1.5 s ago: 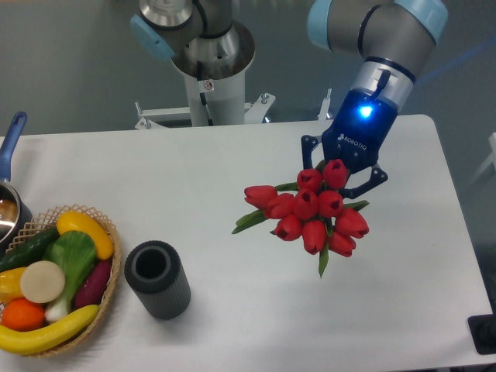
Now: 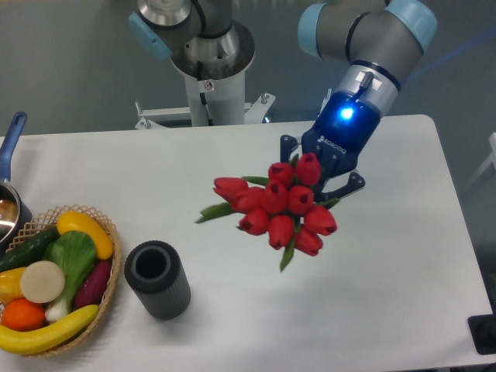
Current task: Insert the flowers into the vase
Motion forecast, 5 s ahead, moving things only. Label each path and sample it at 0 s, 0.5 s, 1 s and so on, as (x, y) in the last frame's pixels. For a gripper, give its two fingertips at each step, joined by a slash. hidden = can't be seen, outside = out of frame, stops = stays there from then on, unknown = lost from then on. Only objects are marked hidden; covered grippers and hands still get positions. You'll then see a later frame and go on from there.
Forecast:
red tulip bouquet: (279, 208) (220, 194) (175, 180) (141, 169) (110, 175) (102, 196) (109, 217) (118, 236) (123, 248) (131, 252) (143, 254)
gripper: (296, 222)/(282, 214) (235, 222)/(223, 212) (188, 208)/(179, 196) (152, 201)/(144, 188) (121, 209)/(114, 195) (114, 226)/(108, 212) (121, 241)/(115, 228) (129, 254)/(122, 240) (134, 264)/(127, 250) (136, 268)/(129, 251) (148, 278)/(130, 240)

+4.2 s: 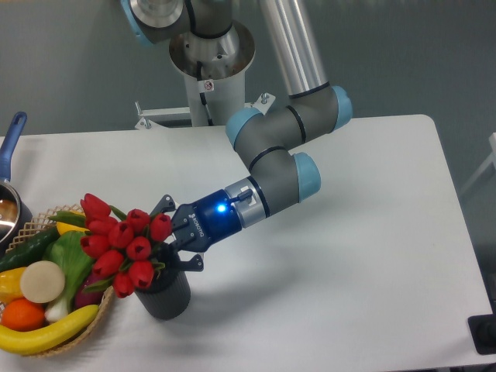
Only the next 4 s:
red tulip bouquet: (125, 251) (136, 253) (145, 254) (149, 260) (150, 264) stops
gripper: (135, 267)/(128, 250) (140, 273)/(129, 249) (153, 279)/(131, 233) (162, 280)/(138, 235) (163, 281)/(140, 236) (179, 279)/(153, 237) (241, 257)/(207, 223) (335, 189)/(291, 172) (371, 135)/(336, 114)

